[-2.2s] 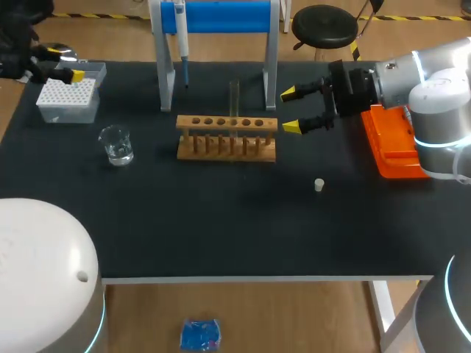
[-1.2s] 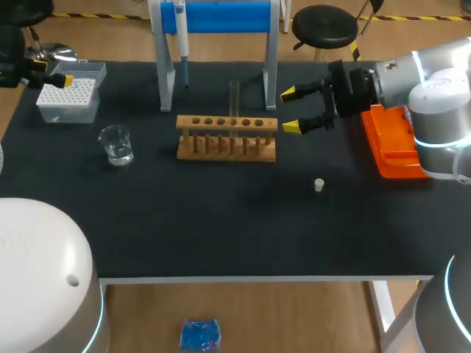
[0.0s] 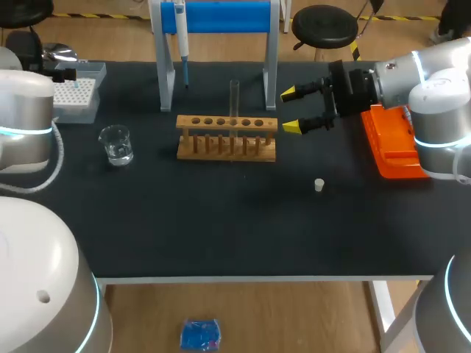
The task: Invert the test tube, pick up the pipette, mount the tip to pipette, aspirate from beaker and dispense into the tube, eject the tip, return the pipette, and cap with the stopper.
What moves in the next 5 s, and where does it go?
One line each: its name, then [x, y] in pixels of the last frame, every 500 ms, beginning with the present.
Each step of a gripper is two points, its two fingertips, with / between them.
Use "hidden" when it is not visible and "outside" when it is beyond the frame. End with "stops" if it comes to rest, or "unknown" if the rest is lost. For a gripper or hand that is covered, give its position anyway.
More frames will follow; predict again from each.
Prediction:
robot's left gripper: [43, 69]/[74, 72] [51, 71]/[82, 72] [63, 77]/[82, 76] [68, 79]/[84, 78] [69, 80]/[83, 79] [69, 80]/[82, 80] [71, 80]/[83, 80] [71, 81]/[81, 80] [73, 81]/[77, 81] stops

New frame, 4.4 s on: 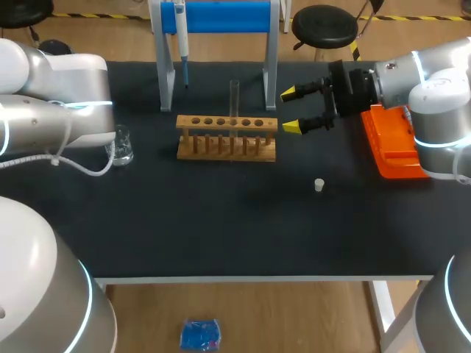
translucent blue pipette tip: hidden hidden hidden hidden hidden hidden hidden [71, 65] [80, 66] [109, 86] [130, 99]
robot's left gripper: [75, 81]/[77, 81] [74, 80]/[77, 80] [74, 78]/[76, 78] [73, 75]/[76, 75] [71, 69]/[74, 69] [68, 60]/[71, 60] [69, 50]/[72, 51] [63, 51]/[66, 52] [81, 54]/[83, 55] [111, 72]/[112, 75] [123, 85]/[123, 87]

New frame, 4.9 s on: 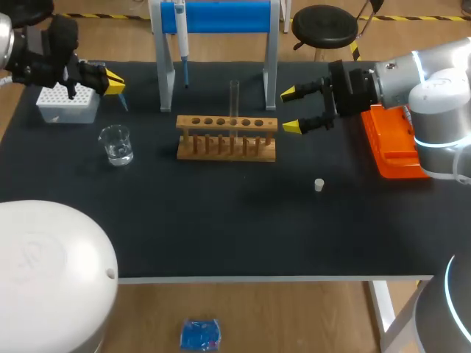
translucent blue pipette tip: [122, 98] [164, 103] [205, 108] [235, 118] [244, 127] stops
robot's left gripper: [123, 84]/[123, 86] [129, 85]/[130, 88] [210, 95]/[210, 98] [239, 105]/[240, 107] [249, 115]/[250, 117] stops
robot's right gripper: [281, 127]/[279, 101] [281, 127]/[279, 101] [281, 127]/[279, 101] [281, 127]/[279, 101] [281, 127]/[279, 101] [284, 126]/[279, 98] [277, 149]/[266, 118] [249, 147]/[240, 118] [238, 143]/[229, 115] [237, 141]/[228, 114] [232, 133]/[229, 122]

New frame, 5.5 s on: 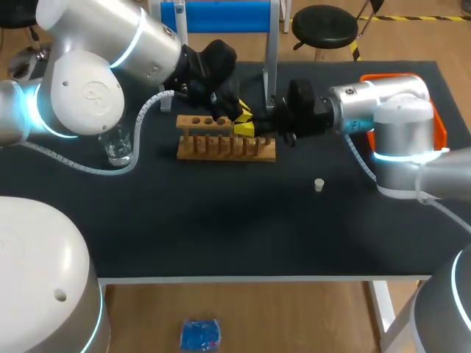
translucent blue pipette tip: [244, 126] [273, 122] [302, 119] [319, 126] [323, 131] stops
robot's left gripper: [249, 114]/[250, 117] [246, 104]/[254, 128] [245, 102]/[255, 130] [245, 102]/[255, 130] [245, 102]/[255, 130] [245, 102]/[255, 130] [226, 84]/[240, 109] [169, 42]/[187, 62] [165, 31]/[193, 42] [166, 32]/[200, 41] [168, 27]/[203, 32]
robot's right gripper: [231, 128]/[231, 126] [249, 123]/[248, 121] [292, 122]/[291, 120] [308, 129]/[307, 127] [309, 133]/[309, 131] stops

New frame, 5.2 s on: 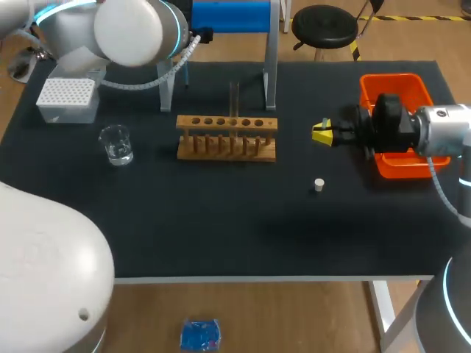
white and blue pipette: [182, 35] [182, 35] [182, 35] [182, 35] [182, 35] [182, 35] [182, 35] [182, 35] [182, 35] [182, 31] [182, 21]
robot's left gripper: [170, 27]/[205, 31] [170, 23]/[205, 26] [169, 21]/[204, 22] [168, 19]/[203, 20] [168, 18]/[202, 19] [167, 17]/[201, 18] [166, 16]/[200, 17] [165, 16]/[199, 17] [177, 17]/[186, 17] [177, 12]/[186, 12] outside

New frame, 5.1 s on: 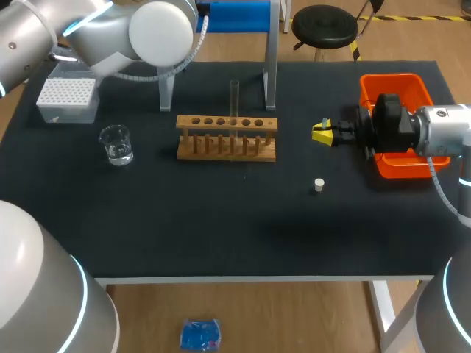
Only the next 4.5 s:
white and blue pipette: [183, 19] [185, 9] [180, 14] [175, 26] [189, 27] [212, 30] [239, 55] [241, 61] [235, 66] [234, 63]
robot's left gripper: outside outside outside [183, 1]/[190, 5] outside/[183, 3] [222, 4]/[224, 12] [251, 34]/[250, 42] [248, 34]/[247, 41] [240, 49]/[242, 57] [243, 41]/[245, 49]

